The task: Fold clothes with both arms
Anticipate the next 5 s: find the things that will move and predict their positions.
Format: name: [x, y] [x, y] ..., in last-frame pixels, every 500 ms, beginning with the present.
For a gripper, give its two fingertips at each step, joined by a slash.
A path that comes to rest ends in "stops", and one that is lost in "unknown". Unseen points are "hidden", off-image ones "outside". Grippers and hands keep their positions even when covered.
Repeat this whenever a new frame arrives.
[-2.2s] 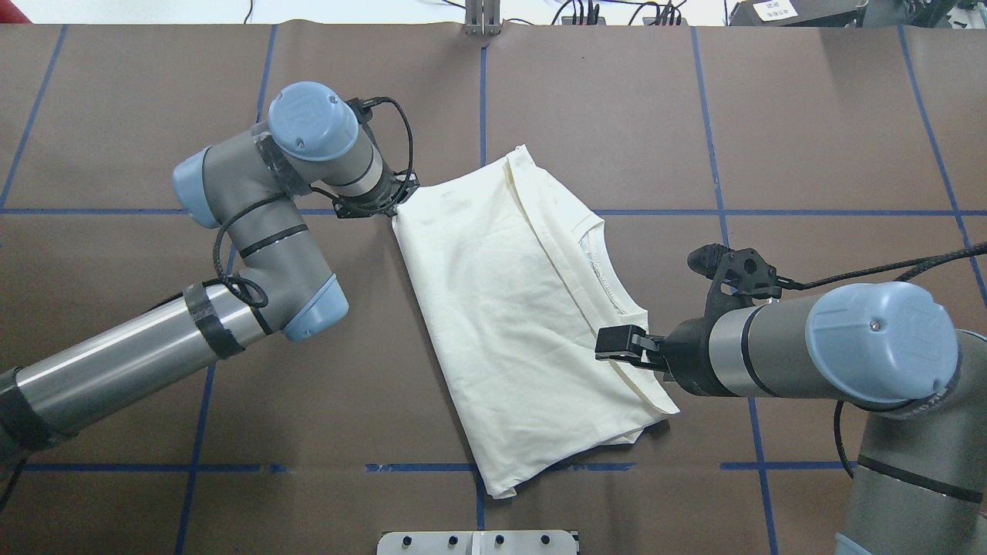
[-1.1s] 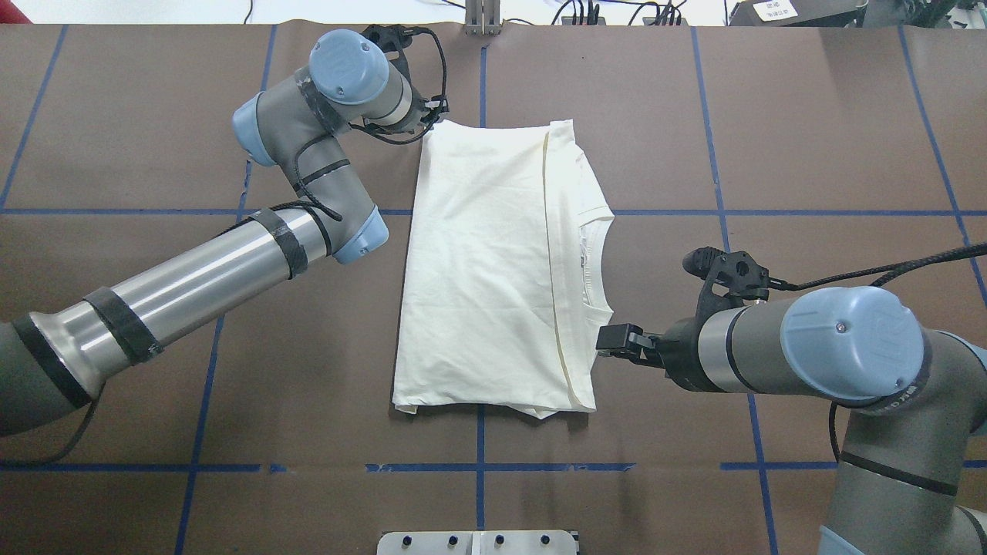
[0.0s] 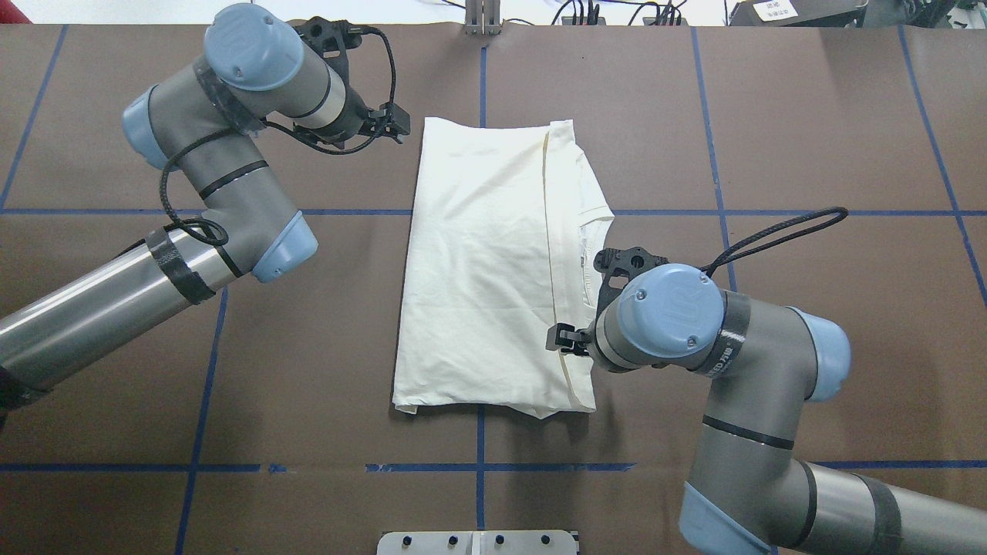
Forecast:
robot's left gripper: [346, 142]/[400, 138] [335, 152]/[389, 148] [336, 155]/[390, 151] [339, 157]/[393, 154] [345, 160]/[399, 157] [347, 160]/[401, 156] [350, 165]/[404, 162] stops
robot's right gripper: [568, 349]/[629, 359] [560, 381]/[619, 385] [568, 396]/[627, 396] [582, 395]/[642, 393] [616, 391]/[676, 388] [627, 350]/[690, 348] [575, 289]/[635, 288] [556, 272]/[613, 269] [569, 276]/[624, 272] [590, 264]/[645, 260] [623, 239]/[679, 231]

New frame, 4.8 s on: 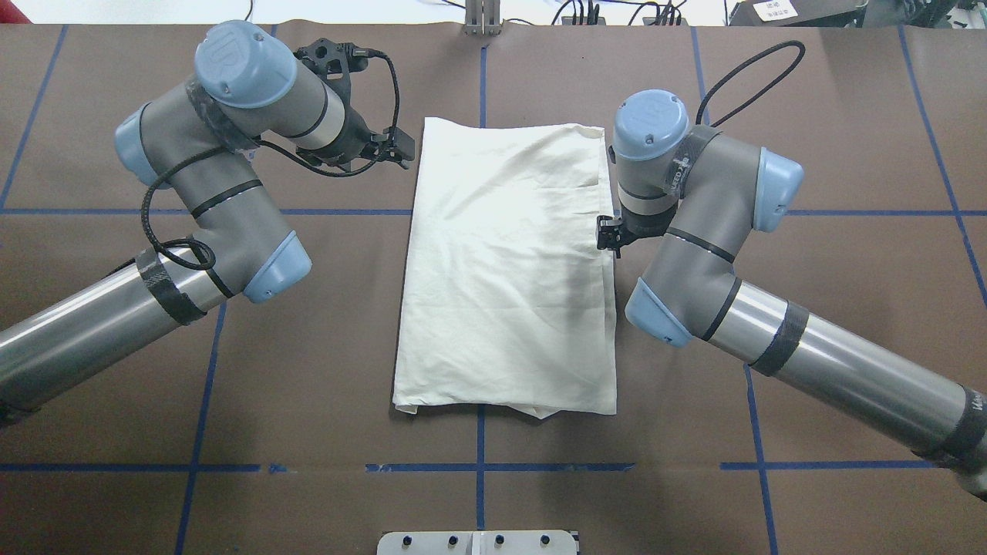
robot's left gripper: [352, 165]/[405, 164] [351, 166]/[405, 164] [348, 236]/[402, 222] [376, 359]/[427, 334] [383, 396]/[429, 372] [383, 402]/[427, 379] [384, 405]/[425, 384] [402, 396]/[414, 390] [414, 392]/[417, 390] [421, 392]/[424, 391] [422, 393]/[425, 392]
robot's right gripper: [618, 255]/[674, 248] [608, 210]/[665, 204] [614, 221]/[676, 221] [615, 251]/[680, 258] [606, 262]/[671, 269] [605, 264]/[670, 271] [605, 264]/[670, 271] [605, 264]/[669, 271] [604, 266]/[669, 275] [574, 295]/[636, 318] [542, 354]/[594, 392]

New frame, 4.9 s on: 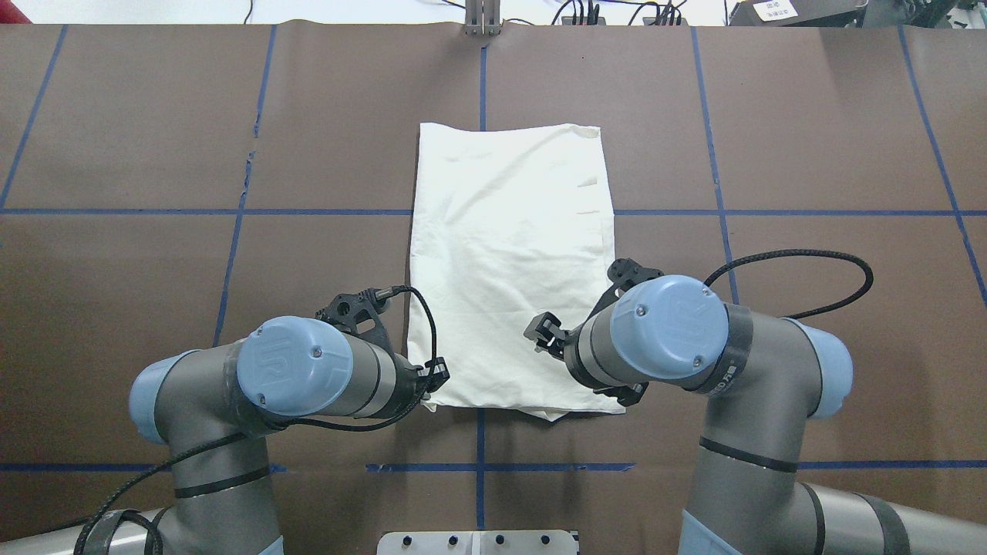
white t-shirt: [514, 273] [514, 273] [515, 273] [515, 273] [515, 273] [515, 273] [514, 279] [507, 327] [506, 324] [504, 292] [503, 259]
robot's left gripper: [422, 393]/[425, 392] [426, 395]/[430, 393] [429, 395]/[432, 393] [431, 394]/[435, 393] [432, 394]/[436, 393] [436, 396]/[439, 394] [442, 406]/[445, 405] [445, 476]/[448, 475] [436, 446]/[440, 444] [423, 288]/[427, 286] [417, 205]/[420, 204]
robot's right gripper: [543, 345]/[597, 381] [549, 375]/[597, 415] [561, 383]/[607, 422] [566, 388]/[612, 426] [572, 387]/[602, 412] [583, 387]/[586, 389] [578, 384]/[581, 386] [583, 439]/[586, 441] [574, 407]/[576, 409] [574, 279]/[576, 281] [552, 194]/[553, 196]

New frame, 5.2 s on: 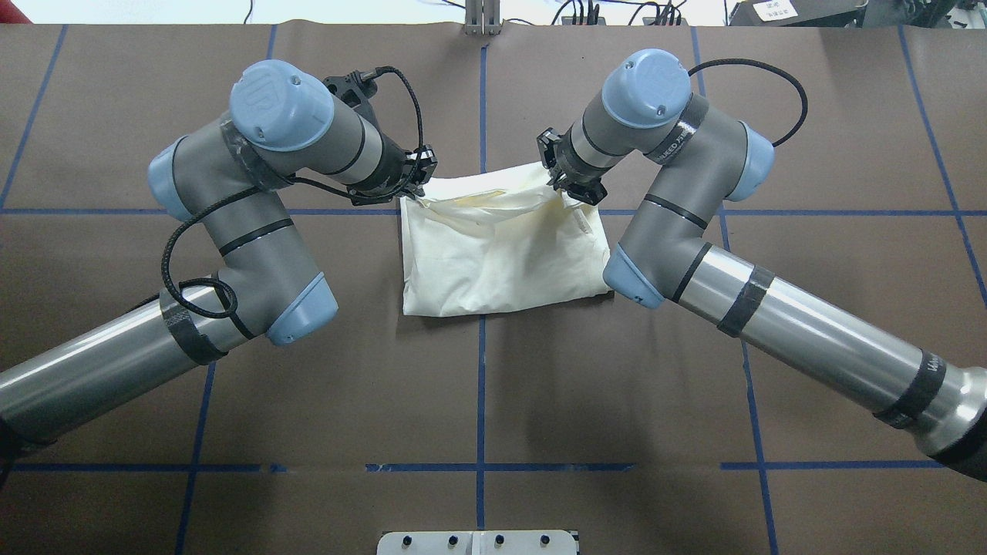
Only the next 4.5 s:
robot's left gripper: [417, 193]/[420, 191] [386, 160]/[418, 149] [329, 137]/[380, 125] [269, 126]/[317, 110] [60, 72]/[116, 76] outside outside outside outside outside
robot's right gripper: [553, 186]/[555, 188] [555, 146]/[577, 169] [549, 129]/[593, 163] [628, 105]/[686, 122] [870, 84]/[937, 81] outside outside outside stops

